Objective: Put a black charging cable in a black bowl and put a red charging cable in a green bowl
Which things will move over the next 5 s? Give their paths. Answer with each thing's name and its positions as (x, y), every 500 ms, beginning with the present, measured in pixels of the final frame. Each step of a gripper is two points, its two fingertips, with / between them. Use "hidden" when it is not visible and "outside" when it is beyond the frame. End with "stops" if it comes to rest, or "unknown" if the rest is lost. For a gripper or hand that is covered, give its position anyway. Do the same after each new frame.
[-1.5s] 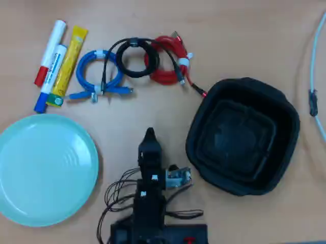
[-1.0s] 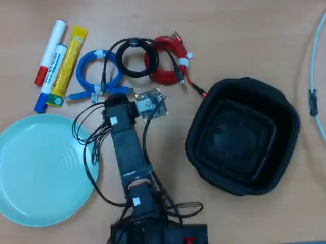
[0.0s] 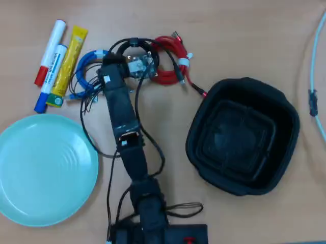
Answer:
black charging cable: (140, 60) (140, 60) (140, 60) (136, 63) (127, 70) (130, 73) (182, 93) (234, 127) (235, 131) (234, 135) (235, 136)
gripper: (115, 56)/(116, 76) (127, 59)/(124, 78) (131, 63)/(129, 82) (130, 82)/(130, 82) (122, 84)/(122, 84) (120, 81)/(120, 81) (176, 104)/(176, 104) (228, 136)/(228, 136) (227, 139)/(227, 139) (219, 136)/(219, 136) (233, 130)/(218, 135)

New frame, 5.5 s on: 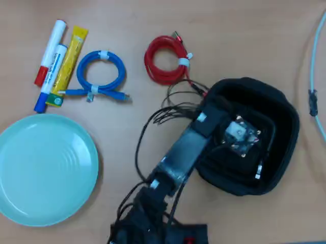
red charging cable: (169, 62) (169, 62) (169, 62) (169, 62) (169, 62) (168, 62) (168, 62) (160, 70) (152, 75) (135, 78) (42, 122)
gripper: (224, 103)/(208, 121) (134, 91)/(136, 115) (121, 87)/(123, 110) (148, 64)/(143, 85) (155, 59)/(148, 79) (157, 64)/(149, 83) (157, 70)/(150, 85) (149, 85)/(149, 87) (142, 87)/(142, 88) (126, 93)/(126, 95) (55, 138)/(56, 139)

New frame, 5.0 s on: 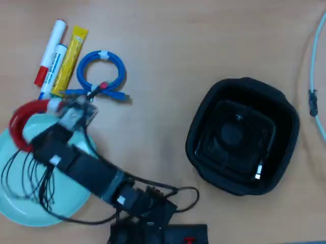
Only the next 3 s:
red charging cable: (42, 122) (25, 169) (41, 175) (50, 179) stops
gripper: (55, 138)/(56, 139) (32, 182)/(33, 183) (24, 173)/(40, 185) (80, 102)/(86, 120) (144, 106)/(147, 123) (152, 128)/(153, 145) (152, 137)/(153, 152)

